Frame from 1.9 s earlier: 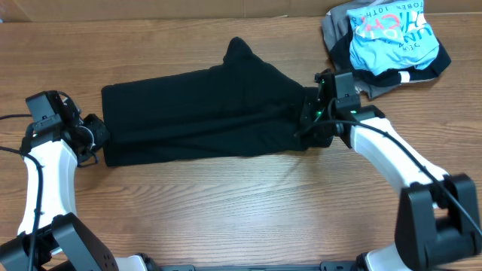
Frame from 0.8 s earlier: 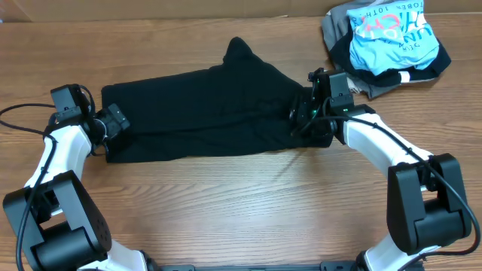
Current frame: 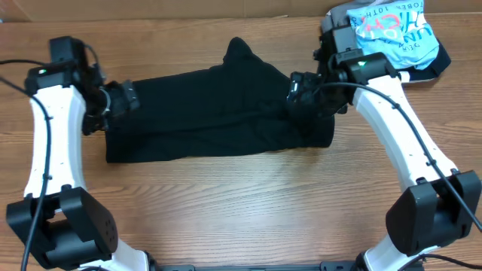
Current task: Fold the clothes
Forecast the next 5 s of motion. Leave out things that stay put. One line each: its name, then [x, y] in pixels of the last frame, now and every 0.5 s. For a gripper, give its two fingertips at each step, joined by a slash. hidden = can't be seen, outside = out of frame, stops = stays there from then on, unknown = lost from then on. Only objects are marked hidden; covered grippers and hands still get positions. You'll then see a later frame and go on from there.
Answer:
black shirt: [220, 112] [220, 112] [220, 112] [221, 113] [224, 117] [228, 120] stops
robot's left gripper: [106, 125]/[139, 106] [128, 147]/[163, 133] [135, 145]/[167, 132] [133, 131]/[165, 118] [128, 123]/[162, 111] [124, 130]/[159, 119] [118, 109]/[154, 98] [106, 49]/[143, 40] [112, 63]/[144, 54] [120, 84]/[146, 77] [131, 83]/[131, 83]
robot's right gripper: [286, 96]/[320, 103] [281, 120]/[312, 124] [291, 101]/[316, 106] [301, 119]/[323, 125] [316, 145]/[338, 154] [321, 159]/[344, 169] [328, 137]/[358, 145] [311, 55]/[341, 55] [279, 65]/[304, 61] [276, 62]/[299, 59] [275, 58]/[294, 55]

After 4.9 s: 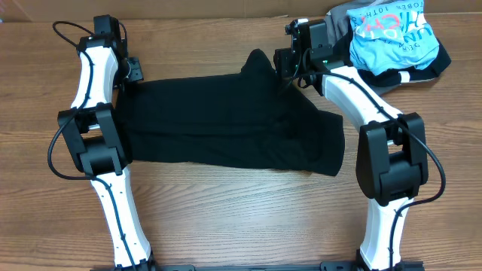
black shirt: [230, 121] [230, 121] [230, 121] [233, 114] [233, 129] [235, 131] [235, 131] [235, 131] [234, 129] stops
robot's left gripper: [129, 83]/[134, 82] [131, 84]/[131, 84] [131, 84]/[131, 84] [130, 89]/[130, 89] [127, 101]/[127, 101] [127, 106]/[127, 106] [127, 107]/[127, 107] [127, 105]/[127, 105] [129, 99]/[130, 99] [129, 93]/[129, 93] [126, 71]/[126, 71]
robot's right gripper: [275, 58]/[296, 55] [263, 65]/[281, 61] [263, 65]/[265, 65] [276, 46]/[276, 46] [292, 98]/[292, 98] [292, 127]/[304, 128] [276, 102]/[298, 103] [271, 74]/[294, 73] [267, 88]/[283, 86] [265, 92]/[271, 91] [284, 47]/[284, 47]

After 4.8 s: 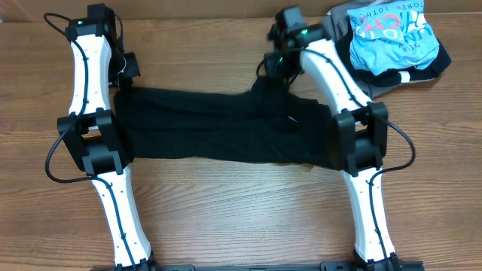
robot's left gripper: [128, 84]/[129, 84] [123, 65]/[123, 65] [121, 78]/[121, 78] [120, 90]/[121, 90] [129, 98]/[129, 98] [107, 112]/[138, 107] [71, 55]/[111, 42] [75, 74]/[117, 61] [110, 98]/[151, 90] [116, 120]/[153, 113] [117, 125]/[147, 119]
robot's right gripper: [274, 69]/[274, 69] [288, 56]/[288, 56] [300, 73]/[300, 73] [292, 96]/[292, 96] [301, 111]/[301, 111] [295, 107]/[306, 108] [304, 74]/[333, 78] [317, 102]/[359, 110] [312, 142]/[350, 155] [301, 143]/[337, 151] [301, 143]/[338, 151]

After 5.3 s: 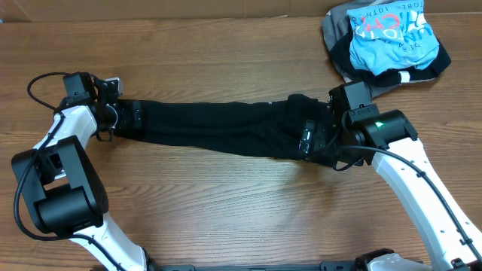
black shirt: [240, 129] [238, 129] [215, 127] [238, 128] [244, 128] stops
robot's left gripper: [117, 119]/[145, 115] [131, 121]/[132, 120] [107, 108]/[108, 108] [192, 98]/[193, 98] [215, 112]/[216, 113] [214, 121]/[236, 130] [234, 109]/[254, 116] [216, 78]/[242, 89] [198, 72]/[226, 85] [193, 71]/[221, 84] [190, 70]/[219, 83]
robot's right gripper: [301, 143]/[338, 151] [301, 143]/[337, 150] [301, 141]/[335, 149] [300, 142]/[336, 150] [301, 143]/[337, 151] [302, 137]/[338, 146] [293, 130]/[323, 140] [295, 128]/[322, 136] [294, 126]/[319, 133] [296, 126]/[319, 133] [307, 136]/[308, 136]

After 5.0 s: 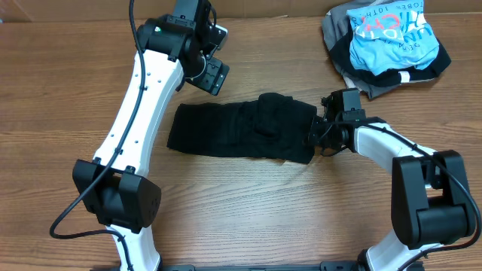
black shirt: [245, 129] [280, 135] [292, 126] [264, 133] [261, 132] [259, 131] [259, 130] [258, 131] [258, 131] [258, 132] [271, 129]
robot's left gripper: [190, 70]/[219, 83] [165, 63]/[196, 73] [158, 61]/[192, 71] [130, 54]/[165, 58] [118, 60]/[151, 60] [108, 57]/[145, 56] [102, 59]/[141, 57] [102, 59]/[141, 57] [88, 60]/[127, 55] [78, 64]/[117, 58] [79, 65]/[118, 58]
robot's right gripper: [307, 136]/[308, 136] [348, 129]/[348, 129] [309, 100]/[309, 100] [234, 127]/[234, 127] [218, 141]/[222, 140] [220, 120]/[248, 114] [280, 117]/[280, 117] [268, 125]/[279, 125] [237, 110]/[268, 104] [225, 148]/[248, 138] [241, 142]/[265, 135]

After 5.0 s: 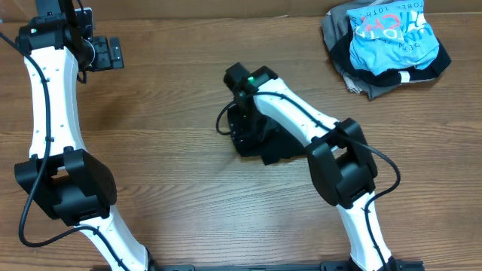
black shirt: [271, 129] [290, 126] [290, 126] [292, 126] [297, 128] [309, 129] [359, 90] [404, 57] [426, 47] [429, 38] [412, 29]
robot's left gripper: [79, 65]/[118, 58] [80, 65]/[119, 58] [89, 71]/[126, 64] [91, 72]/[127, 65] [91, 73]/[128, 66] [91, 73]/[128, 66] [91, 73]/[128, 66] [91, 71]/[127, 64] [89, 67]/[126, 59] [89, 61]/[125, 53] [89, 59]/[126, 52]
robot's right gripper: [241, 142]/[265, 135] [261, 134]/[285, 131] [251, 116]/[278, 114] [265, 122]/[281, 122] [283, 122]/[284, 122] [295, 118]/[296, 118] [323, 52]/[324, 52] [436, 27]/[438, 27] [460, 8]/[461, 9] outside [373, 15]/[379, 14]

